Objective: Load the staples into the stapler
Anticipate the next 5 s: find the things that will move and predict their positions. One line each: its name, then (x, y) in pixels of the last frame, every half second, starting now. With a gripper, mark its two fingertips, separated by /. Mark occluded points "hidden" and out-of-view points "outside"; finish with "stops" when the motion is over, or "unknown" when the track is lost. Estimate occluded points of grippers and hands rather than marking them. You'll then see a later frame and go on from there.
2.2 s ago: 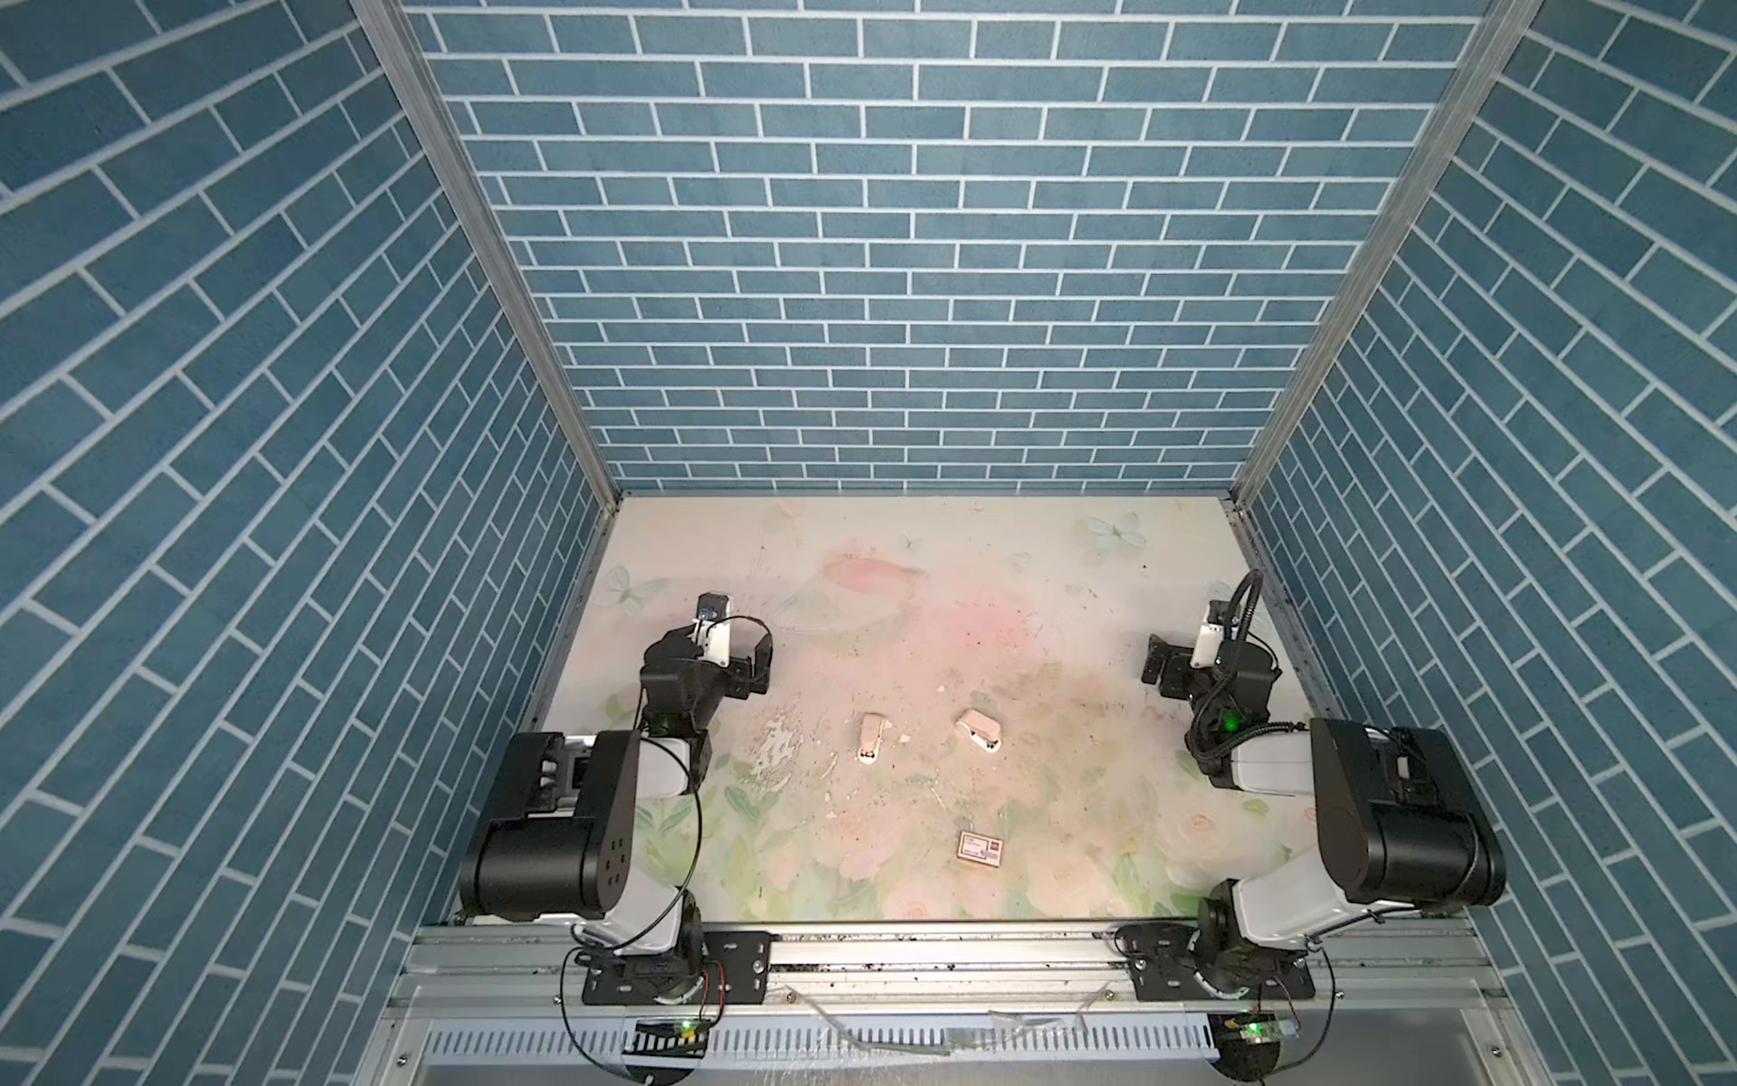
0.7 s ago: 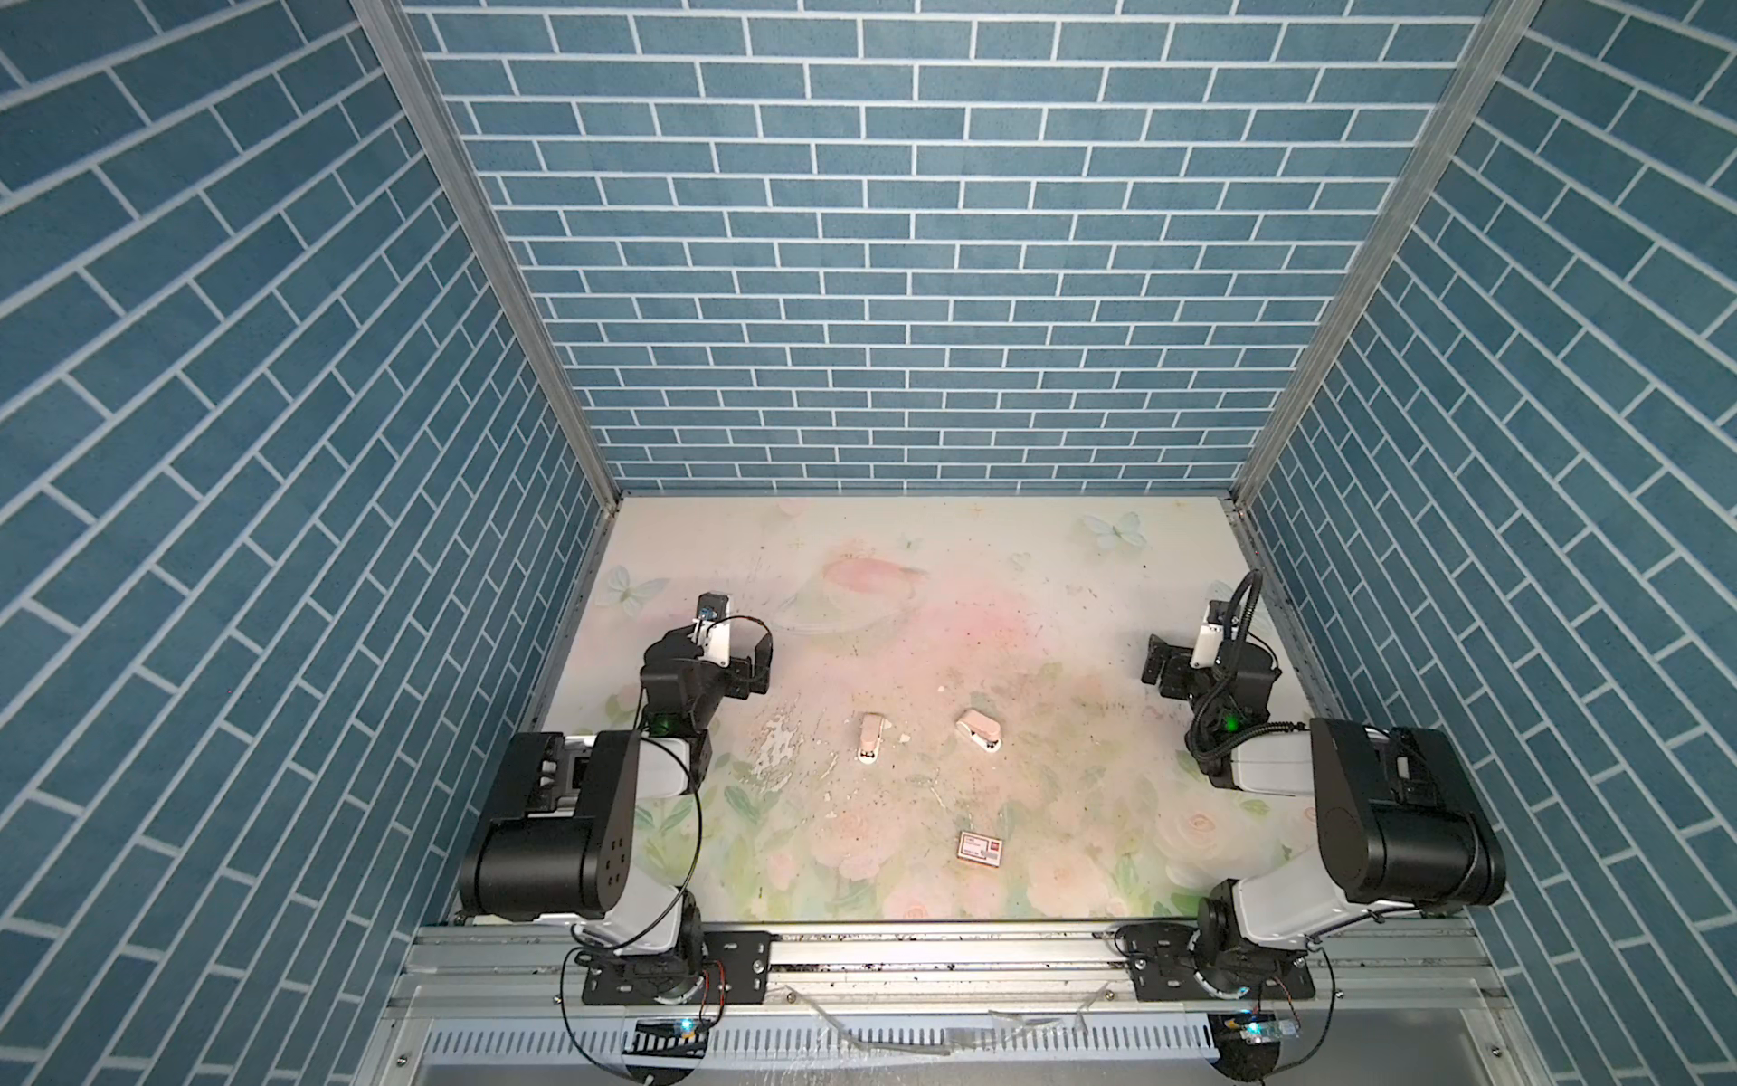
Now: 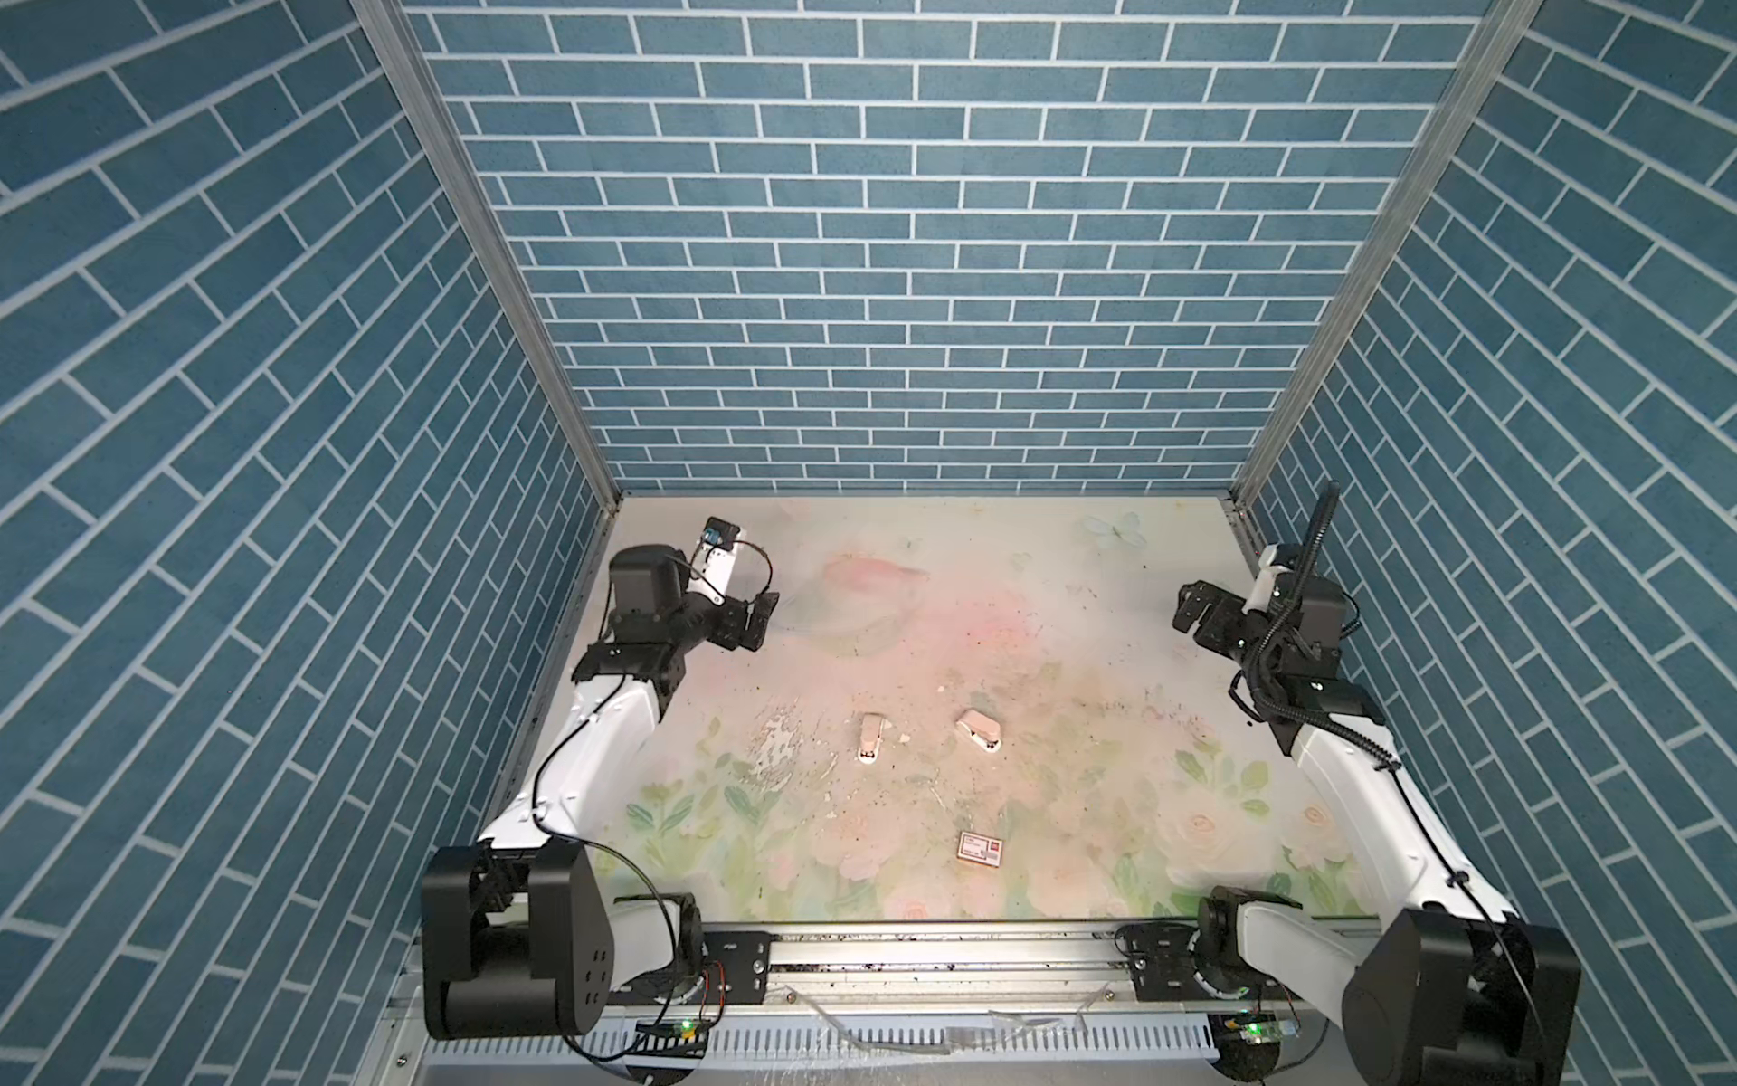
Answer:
robot's left gripper: (713, 571)/(775, 597) (854, 665)/(876, 731) (925, 767)/(925, 835) (963, 816)/(959, 870) (967, 824)/(965, 862) (969, 834)/(966, 870) (979, 837)/(978, 859) (986, 818)/(986, 840) stops
robot's right gripper: (1181, 591)/(1244, 618) (1099, 699)/(1123, 726) (1079, 756)/(1092, 783) (1077, 775)/(1087, 801) (1076, 773)/(1087, 798) (1077, 772)/(1087, 796) (1077, 775)/(1086, 798) (1068, 784)/(1078, 809) (1033, 784)/(1045, 805) (1016, 782)/(1027, 799) (1010, 794)/(1022, 810)

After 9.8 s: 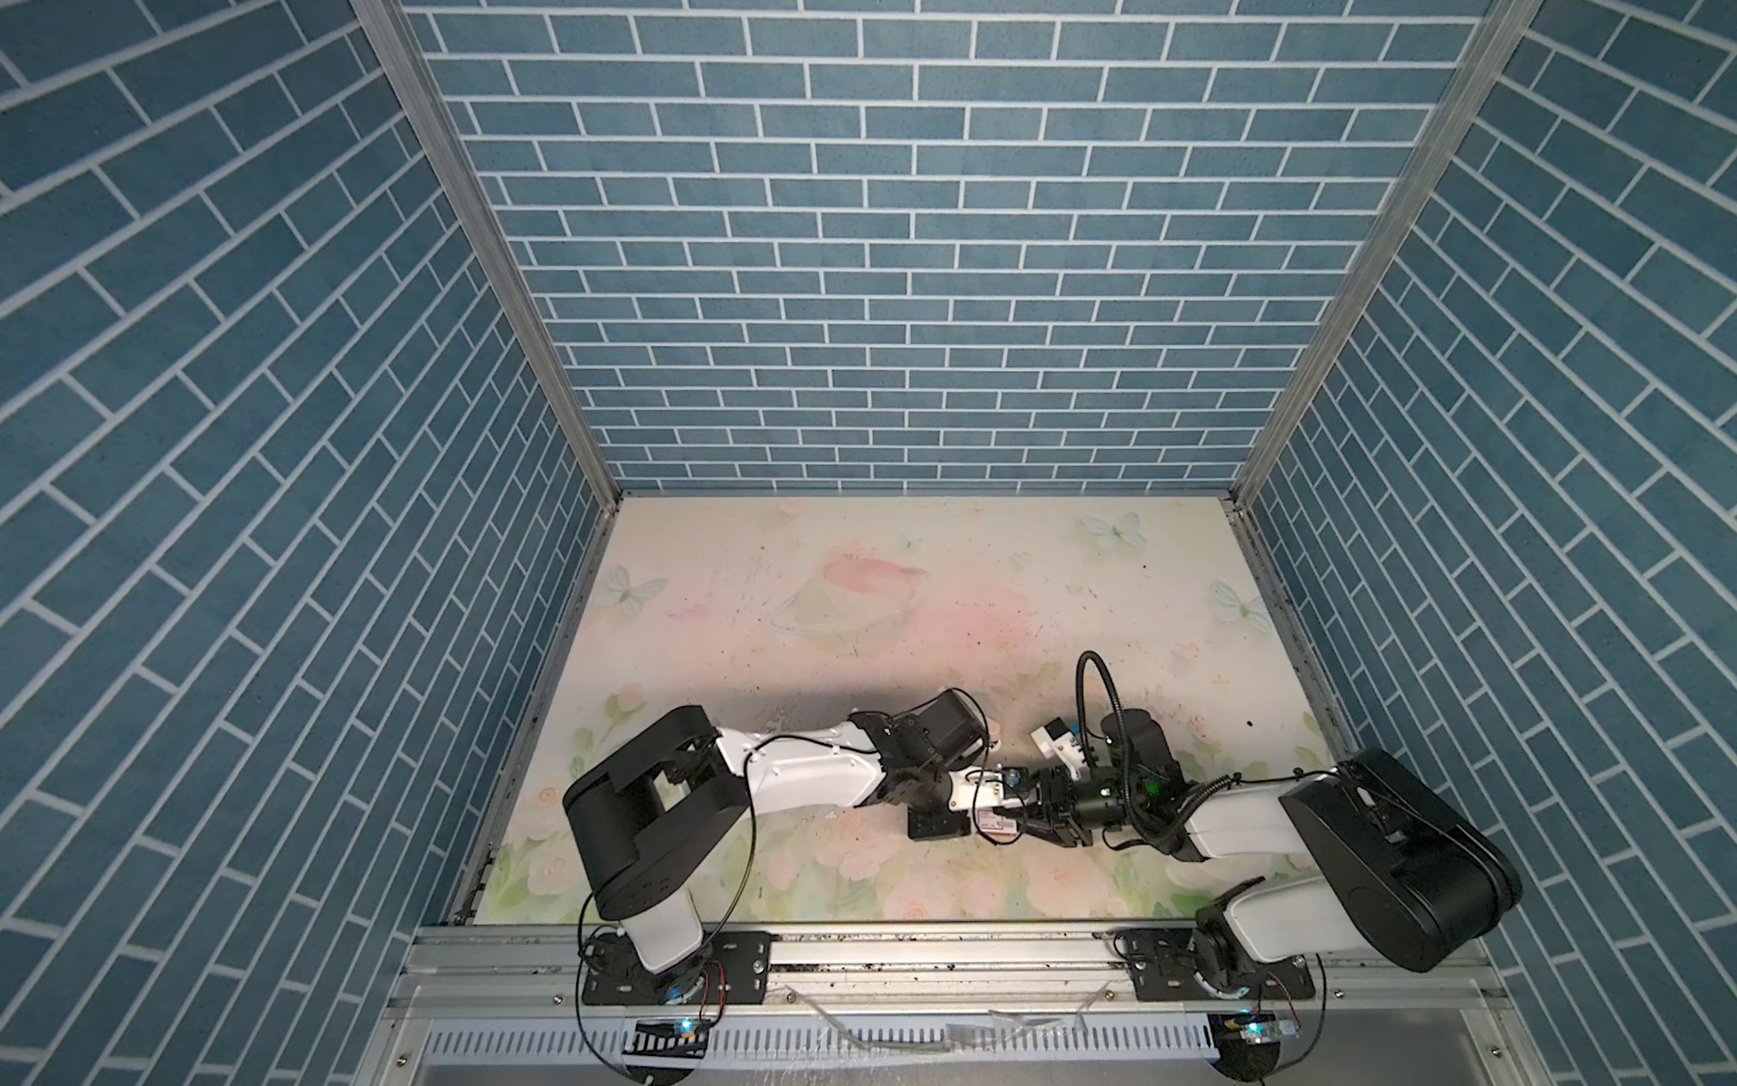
robot's right gripper: (995, 808)/(1007, 822) (999, 806)/(1010, 817) (1002, 807)/(1013, 817) (1008, 815)/(1017, 823) (1011, 821)/(1017, 825) (1012, 822)/(1014, 823) (1014, 822)/(1014, 822) (1019, 822)/(1020, 822) (1026, 822)/(1026, 823) (1041, 822)/(1041, 823) (1041, 820)/(1052, 826)

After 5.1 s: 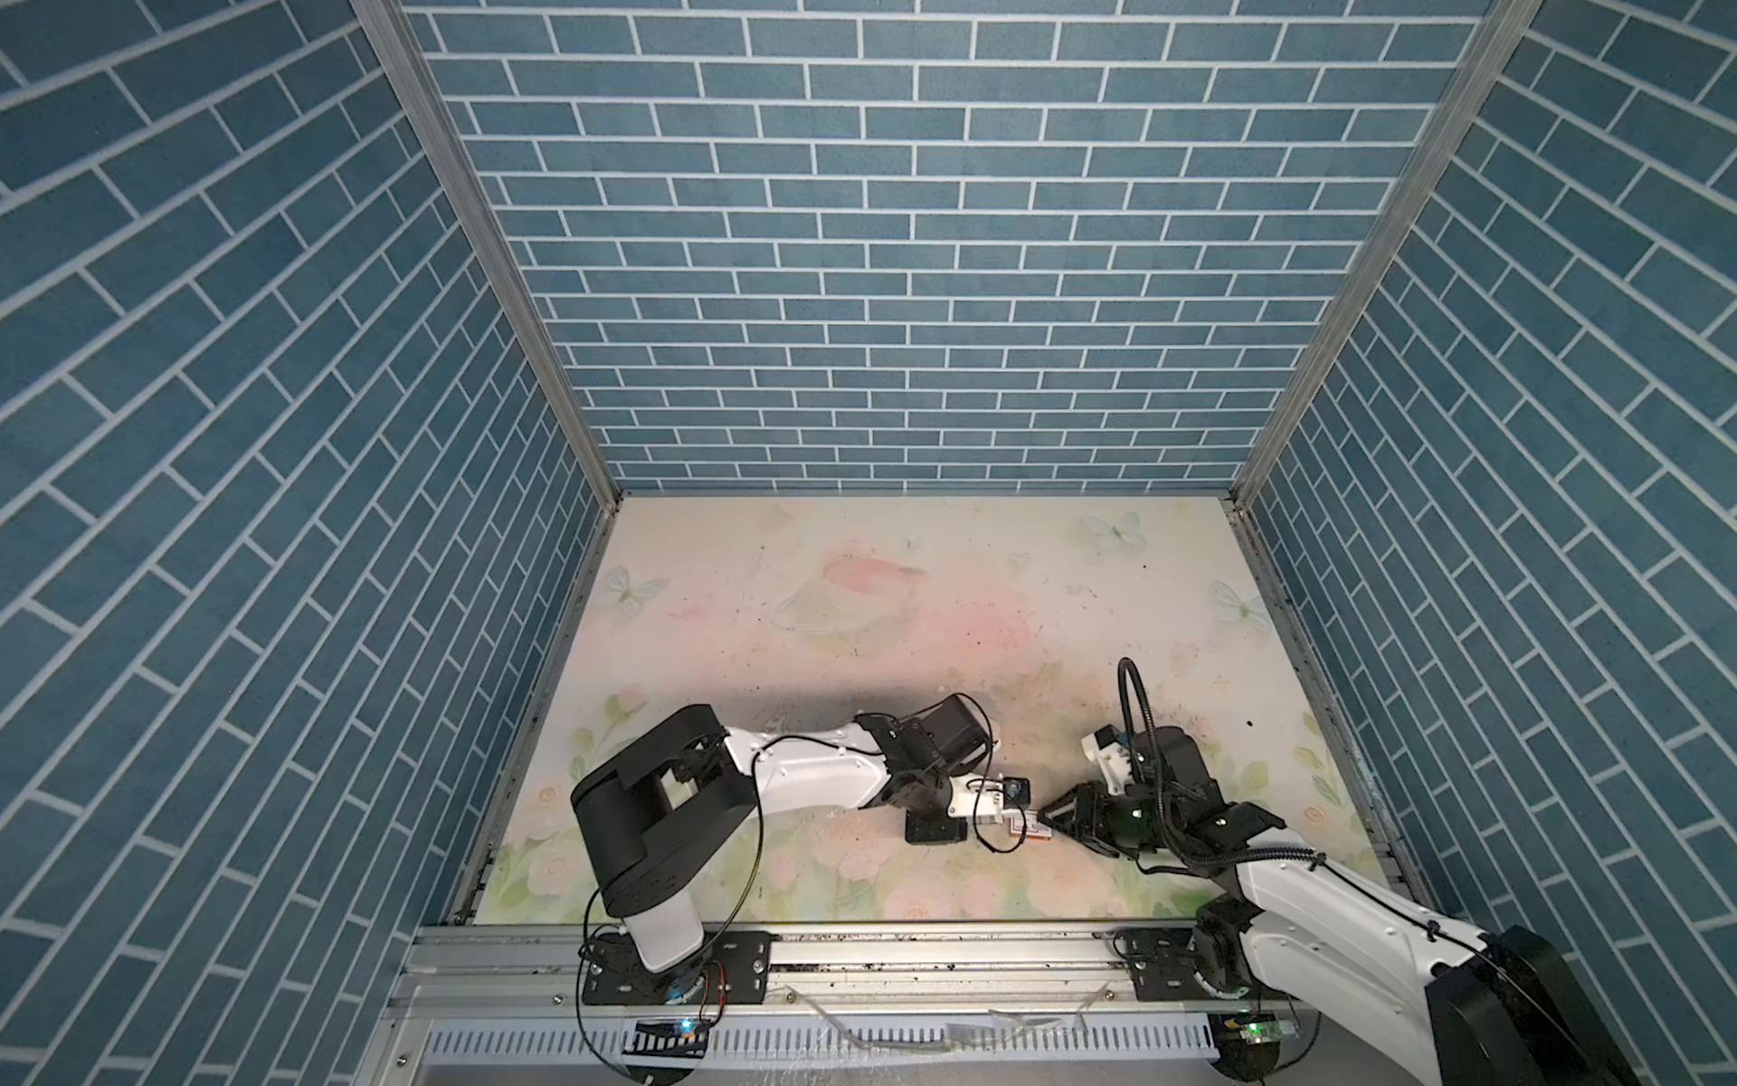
robot's left gripper: (961, 804)/(960, 838) (960, 798)/(959, 842) (963, 794)/(963, 849) (968, 791)/(968, 851) (969, 789)/(969, 851) (969, 783)/(971, 852) (968, 777)/(972, 849) (954, 767)/(961, 838) (973, 685)/(974, 758) (990, 687)/(976, 743) (995, 702)/(981, 748)
robot's right gripper: (1040, 816)/(1054, 823) (1050, 807)/(1067, 817) (1039, 784)/(1048, 789) (1015, 766)/(1021, 771) (1000, 782)/(1005, 786) (998, 792)/(1003, 796) (999, 795)/(1004, 799) (1001, 783)/(1008, 788) (1044, 733)/(1057, 739) (1084, 754)/(1095, 760) (1083, 763)/(1093, 769)

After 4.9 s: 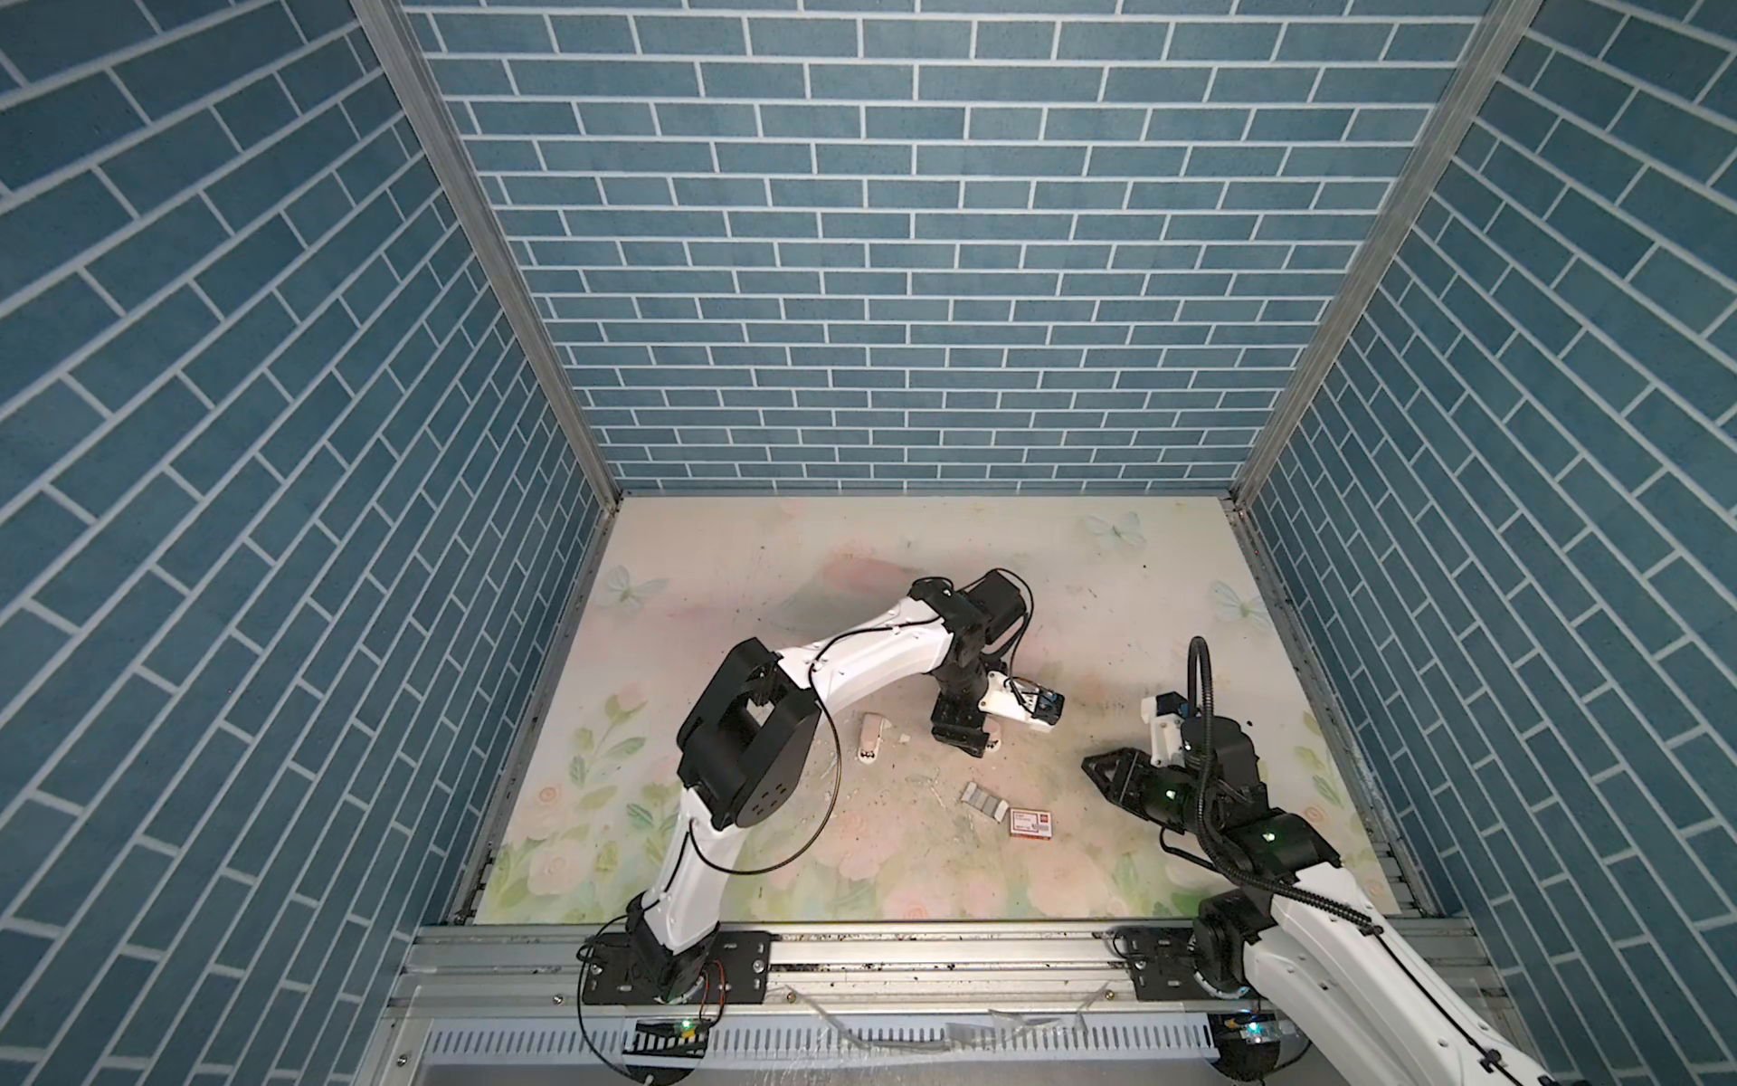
small pink stapler: (977, 730) (977, 730) (977, 730) (977, 730) (972, 725) (964, 733) (967, 727) (969, 725) (983, 711) (982, 698) (984, 691)
robot's left gripper: (991, 708)/(976, 754) (1002, 710)/(988, 751) (995, 719)/(987, 742) (992, 727)/(987, 741) (985, 717)/(982, 732) (977, 724)/(976, 740) (984, 718)/(984, 734) (988, 712)/(990, 728) (1011, 688)/(1014, 704) (1009, 679)/(1012, 694) (1002, 657)/(1004, 670)
robot's right gripper: (1084, 763)/(1094, 769) (1083, 765)/(1093, 770) (1083, 765)/(1092, 770) (1082, 766)/(1090, 771) (1042, 752)/(1049, 758) (1002, 727)/(1007, 732) (995, 738)/(1000, 741) (991, 731)/(995, 735) (983, 731)/(987, 735) (981, 729)/(989, 734) (998, 723)/(1012, 728)

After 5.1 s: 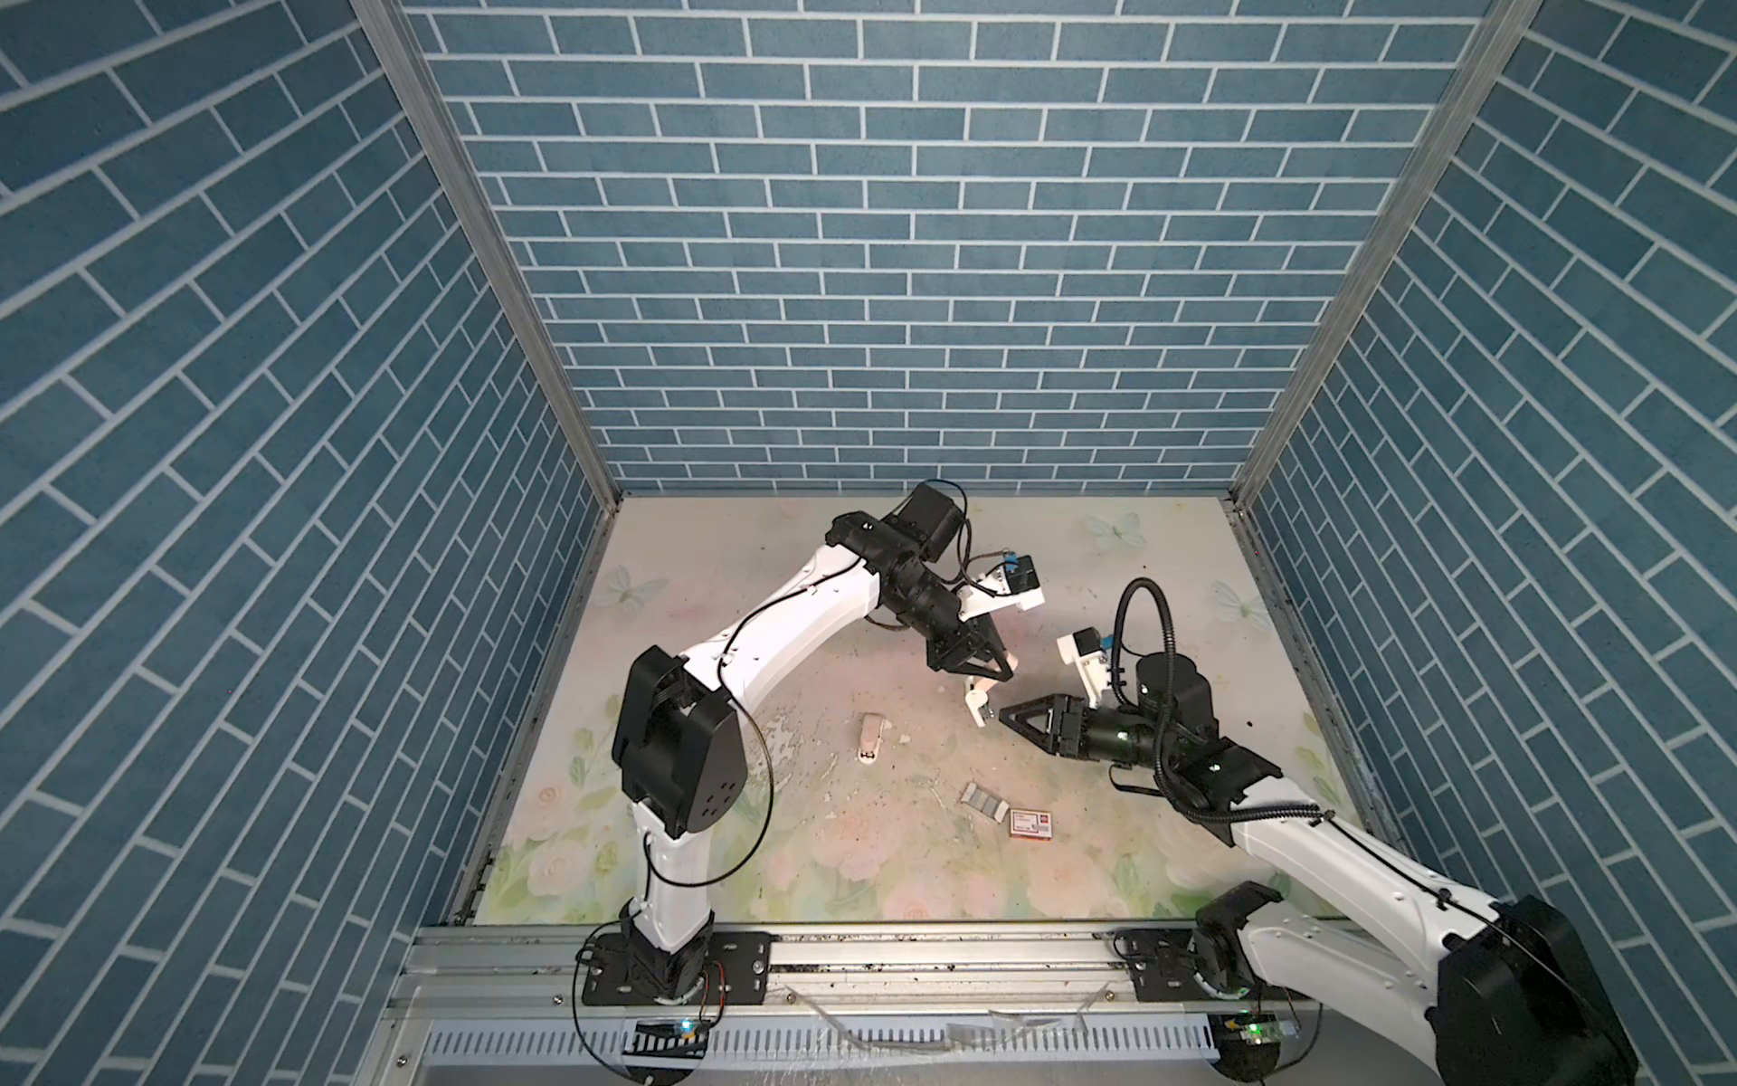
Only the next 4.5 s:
small pink stapler: (985, 690) (996, 700) (1001, 699) (999, 700) (1010, 694) (1031, 702) stops
robot's left gripper: (1005, 662)/(1008, 675) (1017, 671)/(1018, 679) (1021, 667)/(1022, 673) (1013, 658)/(1018, 676) (927, 602)/(945, 631) (876, 625)/(899, 668) (870, 637)/(894, 680) (869, 641)/(892, 685) (869, 642)/(883, 695) (874, 651)/(865, 715)
robot's right gripper: (1001, 714)/(1014, 717) (995, 699)/(1006, 699) (979, 695)/(984, 694) (978, 699)/(984, 699) (989, 689)/(1001, 691) (1017, 702)/(1034, 702) (1021, 705)/(1038, 703) (1021, 706)/(1045, 703) (1022, 713)/(1051, 709) (1040, 718)/(1069, 716)

